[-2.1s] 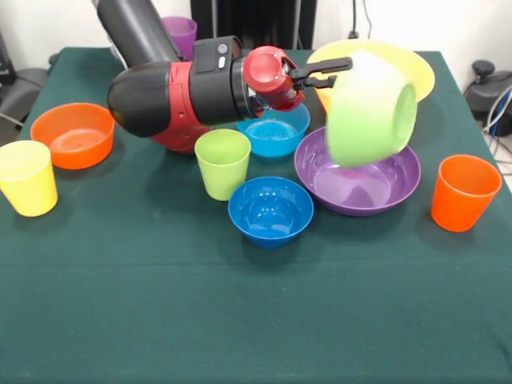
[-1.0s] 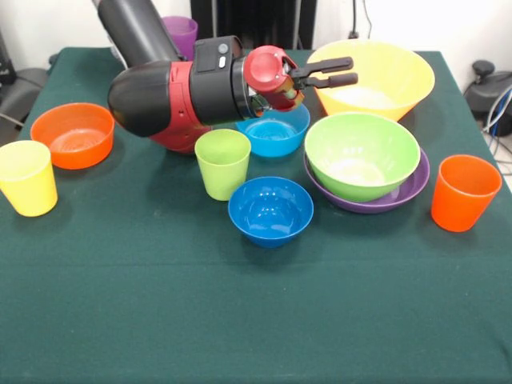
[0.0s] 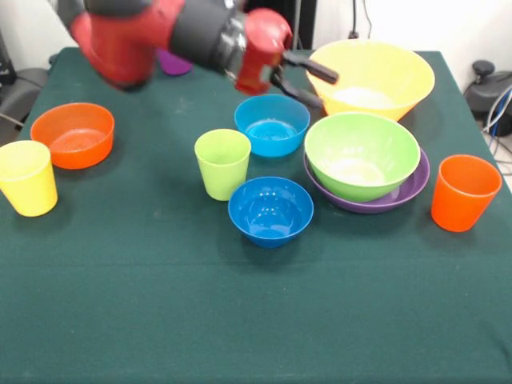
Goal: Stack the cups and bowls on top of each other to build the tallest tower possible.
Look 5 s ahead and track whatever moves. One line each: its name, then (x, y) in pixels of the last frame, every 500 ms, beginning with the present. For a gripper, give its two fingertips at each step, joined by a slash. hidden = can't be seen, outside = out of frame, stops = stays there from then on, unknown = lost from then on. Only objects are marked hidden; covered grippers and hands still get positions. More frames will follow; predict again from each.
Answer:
gripper: (332, 79)/(321, 98) (302, 25)/(285, 47) (370, 21)/(341, 42) (457, 50)/(418, 62) (470, 68)/(426, 75) (414, 69)/(369, 70) (391, 84)/(349, 79) (391, 128)/(355, 120) (376, 156)/(345, 145) (375, 157)/(343, 146) (380, 149)/(346, 139)

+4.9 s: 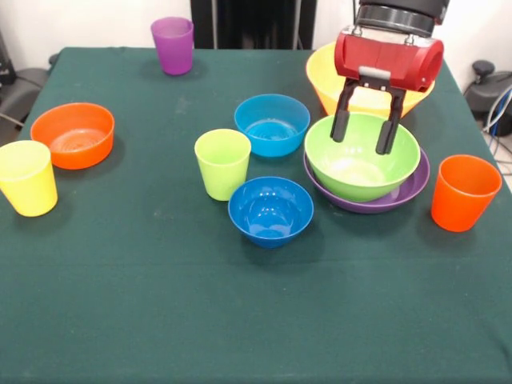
green bowl: (362, 156) (362, 156) (362, 156) (362, 156) (362, 156) (362, 156) (363, 157) (368, 161) (372, 164) (377, 164) (378, 165)
gripper: (379, 151)/(346, 141) (376, 134)/(344, 124) (388, 148)/(359, 139) (391, 166)/(365, 157) (385, 174)/(362, 165) (378, 179)/(359, 168) (369, 192)/(353, 180) (374, 197)/(357, 185) (383, 197)/(366, 186) (414, 187)/(394, 177) (431, 162)/(409, 152)

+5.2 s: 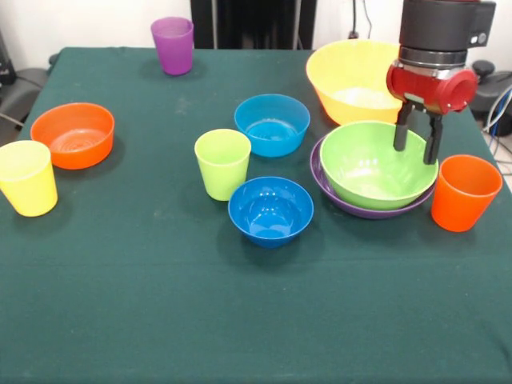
green bowl: (378, 165) (378, 165) (378, 165) (378, 165) (378, 165) (377, 164) (374, 163) (370, 163) stops
gripper: (426, 161)/(404, 151) (419, 170)/(398, 159) (419, 193)/(396, 182) (424, 199)/(400, 188) (408, 204)/(386, 193) (389, 212)/(370, 200) (394, 214)/(375, 202) (399, 214)/(379, 202) (399, 215)/(380, 202) (405, 211)/(384, 199) (398, 202)/(379, 190)

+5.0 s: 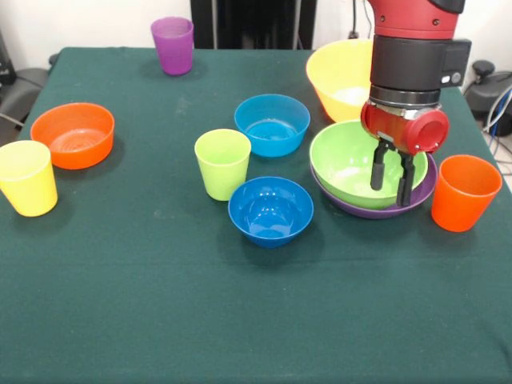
green bowl: (368, 164) (368, 164) (368, 164) (366, 161) (367, 161) (369, 160) (375, 154) (361, 122) (382, 88) (437, 62) (484, 49)
gripper: (398, 202)/(379, 190) (390, 201)/(372, 189) (385, 207)/(369, 194) (388, 199)/(386, 198) (394, 197)/(392, 195) (402, 178)/(401, 178) (398, 134)/(398, 134) (384, 91)/(384, 91) (427, 43)/(427, 43) outside outside

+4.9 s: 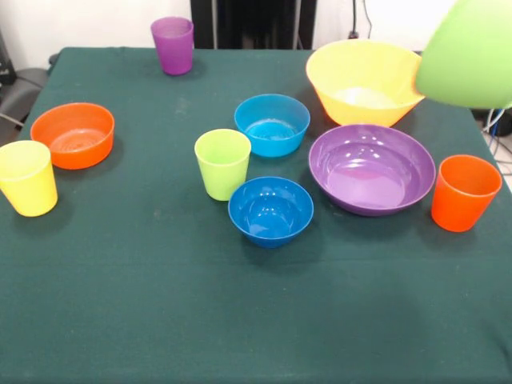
green bowl: (478, 50) (508, 48) hidden hidden hidden (510, 11) (504, 20) (496, 24) (489, 29) (478, 34) (473, 48)

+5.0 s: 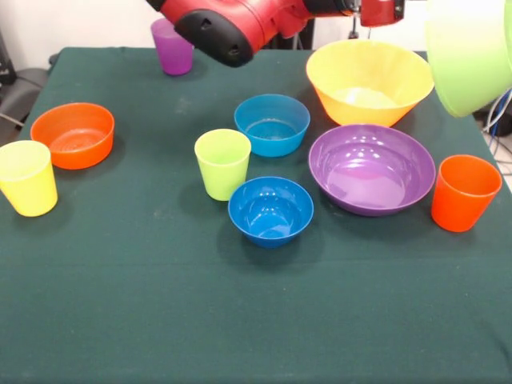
green bowl: (473, 48) (490, 64) (498, 90) (480, 96) (465, 102) (467, 111) (470, 123) (468, 125) (462, 125) (464, 126) (470, 125)
large yellow bowl: (369, 82) (369, 82) (369, 82) (369, 82) (369, 82) (369, 82) (369, 83) (366, 81) (360, 74) (357, 71) (356, 69)
gripper: outside outside (486, 21)/(486, 21) (460, 27)/(460, 27) (445, 35)/(445, 35) (447, 48)/(447, 48) (453, 58)/(453, 58) (443, 65)/(443, 65) (434, 63)/(434, 63) (440, 62)/(440, 62) (447, 62)/(447, 62)

